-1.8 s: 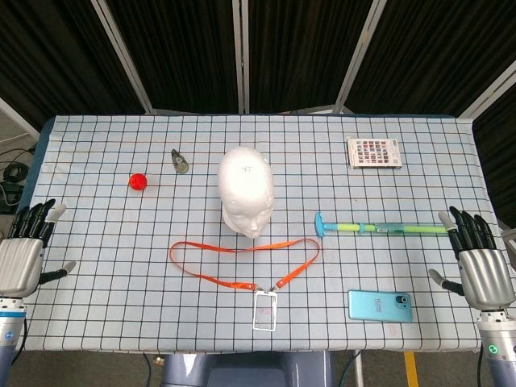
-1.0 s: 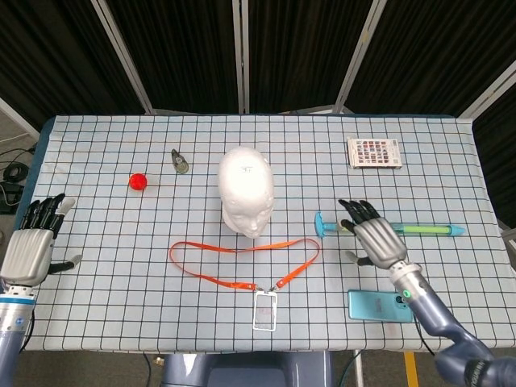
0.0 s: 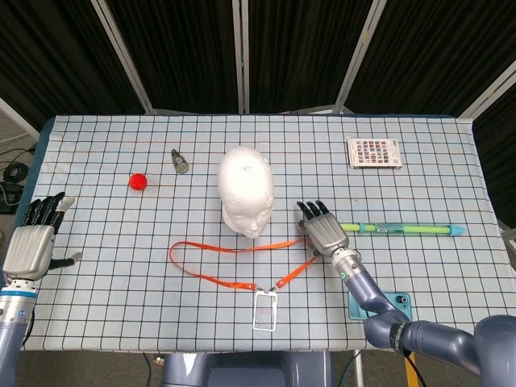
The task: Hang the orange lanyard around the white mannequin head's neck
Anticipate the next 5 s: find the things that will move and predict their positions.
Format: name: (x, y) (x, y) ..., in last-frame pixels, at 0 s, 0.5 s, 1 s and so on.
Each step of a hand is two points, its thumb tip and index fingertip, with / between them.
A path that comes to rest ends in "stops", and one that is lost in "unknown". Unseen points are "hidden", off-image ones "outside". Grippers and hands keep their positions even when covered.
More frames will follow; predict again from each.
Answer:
orange lanyard with badge holder: (251, 281) (251, 281) (252, 282) (253, 282) (253, 282) (254, 282) (254, 282) (255, 283) (253, 282) (248, 278) (246, 255)
left robot hand: (81, 254)/(73, 198) (81, 254)/(74, 198) (82, 256)/(77, 198) (107, 251)/(110, 203) (173, 240)/(180, 220) (188, 243)/(194, 232) (194, 245)/(198, 240) (195, 247)/(197, 243) (189, 244)/(192, 240) (180, 233)/(182, 229) (173, 214)/(175, 209)
right robot hand: (308, 244)/(302, 231) (307, 244)/(303, 238) (309, 246)/(306, 241) (313, 248)/(310, 244) (311, 253)/(309, 250) (312, 254)/(309, 251) (312, 254)/(309, 251) (313, 255)/(310, 253) (312, 258)/(310, 255) (302, 252)/(299, 248) (297, 237)/(294, 232)

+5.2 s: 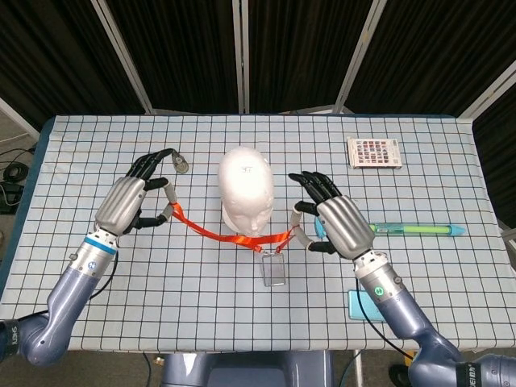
orange lanyard with badge holder: (246, 244) (245, 218) (246, 190) (249, 188) (253, 209) (255, 219) (255, 219) (255, 219) (254, 220) (254, 222) (257, 229)
left robot hand: (171, 206)/(173, 202) (176, 175)/(177, 170) (178, 153)/(179, 148) (175, 149)/(175, 135) (166, 160)/(165, 117) (131, 179)/(125, 122) (88, 214)/(75, 156) (68, 242)/(53, 186) (76, 246)/(64, 189) (80, 247)/(70, 190) (82, 248)/(72, 190)
right robot hand: (296, 230)/(293, 225) (302, 194)/(299, 189) (309, 157)/(307, 153) (315, 143)/(315, 132) (330, 148)/(329, 116) (360, 163)/(351, 129) (349, 206)/(330, 179) (310, 242)/(288, 222) (301, 244)/(281, 226) (303, 253)/(284, 236) (301, 273)/(285, 259)

